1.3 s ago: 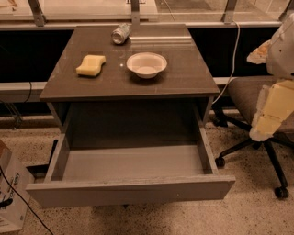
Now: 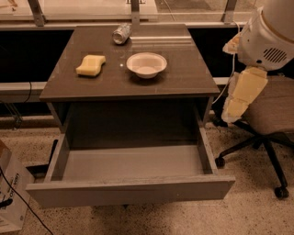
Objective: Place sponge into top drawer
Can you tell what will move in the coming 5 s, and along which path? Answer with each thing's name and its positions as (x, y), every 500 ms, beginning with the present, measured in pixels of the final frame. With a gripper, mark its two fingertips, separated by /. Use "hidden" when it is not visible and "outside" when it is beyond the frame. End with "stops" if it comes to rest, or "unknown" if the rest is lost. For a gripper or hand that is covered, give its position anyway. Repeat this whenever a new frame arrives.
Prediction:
robot gripper: (229, 119)/(226, 49) (199, 108)/(200, 45) (169, 98)/(175, 41) (146, 87)/(155, 36) (138, 81)/(149, 35) (129, 78)/(142, 35) (113, 69)/(126, 34) (99, 71)/(113, 37) (87, 77)/(100, 44) (86, 78)/(97, 50) (88, 76)/(95, 59)

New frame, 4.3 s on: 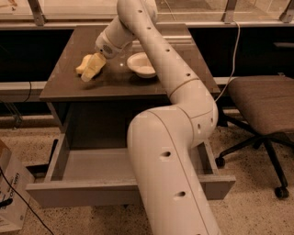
yellow sponge: (91, 65) (91, 66) (97, 60) (105, 54) (115, 57) (124, 59) (131, 69) (138, 82) (144, 96) (149, 117) (150, 138)
robot gripper: (85, 79)/(97, 48) (88, 77)/(95, 56) (94, 70)/(100, 53) (103, 65)/(108, 48) (112, 68)/(117, 50) (121, 71)/(126, 53) (128, 81)/(133, 63) (133, 95)/(138, 76) (139, 108)/(143, 89) (144, 128)/(148, 110) (144, 147)/(148, 131)

